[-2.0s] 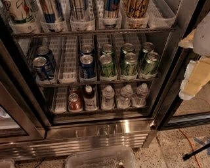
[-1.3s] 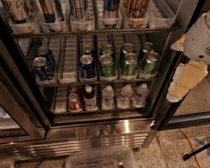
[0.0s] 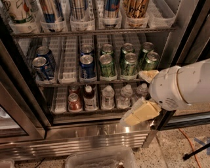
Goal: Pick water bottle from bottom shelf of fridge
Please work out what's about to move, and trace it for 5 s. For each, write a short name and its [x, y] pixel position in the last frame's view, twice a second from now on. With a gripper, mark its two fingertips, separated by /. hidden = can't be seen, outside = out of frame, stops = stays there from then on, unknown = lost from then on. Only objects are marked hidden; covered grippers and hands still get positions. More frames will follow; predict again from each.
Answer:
robot gripper: [122, 123]/[139, 73] [121, 121]/[140, 71] [124, 116]/[146, 71] [128, 114]/[155, 74] [134, 115]/[164, 79] [130, 114]/[160, 80] [119, 108]/[151, 83] [114, 105]/[147, 90] [104, 106]/[139, 92] [95, 104]/[132, 93] [88, 100]/[127, 91]

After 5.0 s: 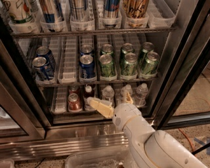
robot gripper: [88, 100]/[127, 91] [88, 100]/[127, 90] [91, 103]/[130, 94] [95, 106]/[134, 97] [103, 104]/[143, 98] [107, 102]/[151, 98] [111, 102]/[153, 98] [117, 102]/[157, 101] [123, 105]/[161, 105] [124, 105]/[161, 104] [125, 107]/[159, 103]

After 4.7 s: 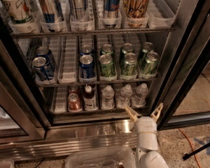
robot gripper: [125, 106]/[162, 104] [124, 108]/[158, 103] [123, 108]/[156, 104] [123, 108]/[153, 104] [127, 106]/[149, 103] [129, 105]/[146, 102] [129, 104]/[147, 102] [128, 104]/[149, 102] [130, 102]/[151, 101] [131, 97]/[150, 96] [132, 94]/[149, 94]

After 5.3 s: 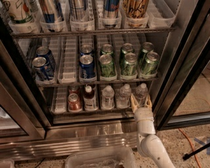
clear water bottle: [140, 94] [140, 94] [140, 93] [139, 92] [139, 92] [139, 93] [140, 94] [141, 94] [142, 94] [142, 98] [139, 101]
robot gripper: [132, 94]/[148, 94] [132, 93]/[147, 93] [132, 93]/[147, 92] [133, 91]/[146, 91] [133, 91]/[146, 91] [133, 92]/[146, 92] [133, 93]/[146, 93] [133, 91]/[148, 92] [135, 92]/[150, 93] [135, 97]/[150, 96] [132, 102]/[147, 98]

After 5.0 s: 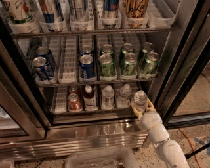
clear water bottle: [139, 101] [137, 104] [134, 106] [132, 107] [130, 107] [129, 108] [127, 109] [126, 110] [121, 110] [114, 110] [106, 112]
robot gripper: [132, 102]/[147, 98] [129, 107]/[144, 100] [126, 110]/[142, 102] [123, 112]/[140, 103] [122, 113]/[138, 104] [120, 114]/[136, 104] [118, 116]/[134, 105] [118, 117]/[133, 105] [113, 118]/[126, 103] [106, 118]/[116, 101] [100, 122]/[107, 102]

